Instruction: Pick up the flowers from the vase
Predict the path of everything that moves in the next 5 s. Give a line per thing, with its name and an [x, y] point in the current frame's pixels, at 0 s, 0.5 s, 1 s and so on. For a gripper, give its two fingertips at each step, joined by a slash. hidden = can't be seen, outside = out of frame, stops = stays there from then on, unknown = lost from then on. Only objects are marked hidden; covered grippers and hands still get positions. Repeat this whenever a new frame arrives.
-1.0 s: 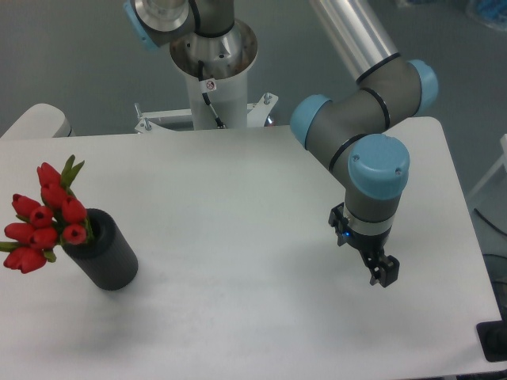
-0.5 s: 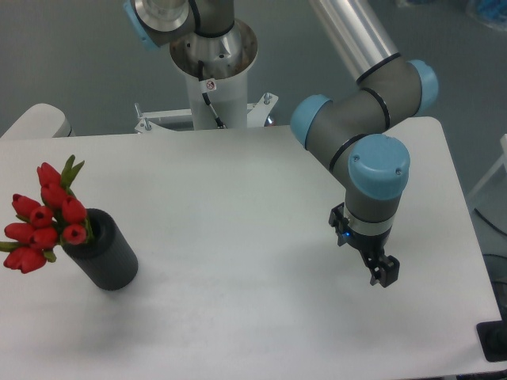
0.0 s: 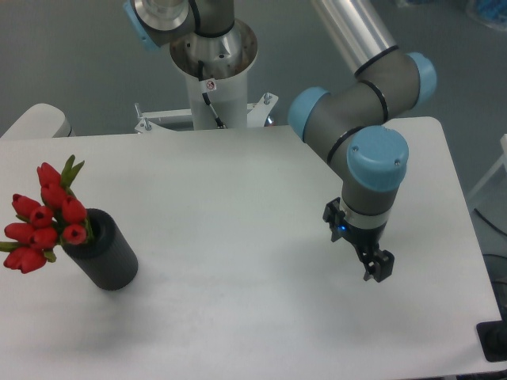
red tulip bouquet: [52, 223] [52, 223] [52, 223] [52, 223] [52, 223] [52, 223] [50, 223] [44, 223] [46, 219] [49, 205] [54, 191]
gripper: [369, 278]/[338, 242] [324, 266]/[293, 230] [263, 257]/[231, 221] [179, 249]/[150, 207] [118, 240]/[96, 194] [88, 245]/[71, 198] [75, 248]/[60, 201] [61, 232]/[59, 227] [62, 229]/[61, 226] [60, 215]/[59, 212] [57, 206]/[56, 202]

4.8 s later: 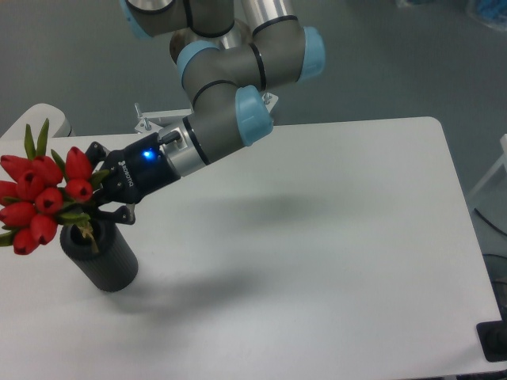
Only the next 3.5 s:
red tulip bouquet: [50, 198] [59, 181] [89, 176] [132, 190] [203, 245] [270, 275] [311, 274] [327, 272]
gripper: [58, 212]/[56, 208] [63, 200]/[62, 196] [80, 192]/[78, 187] [125, 196]/[122, 192] [200, 256]/[196, 253] [279, 277]/[277, 275] [321, 263]/[320, 262] [345, 261]/[344, 260]

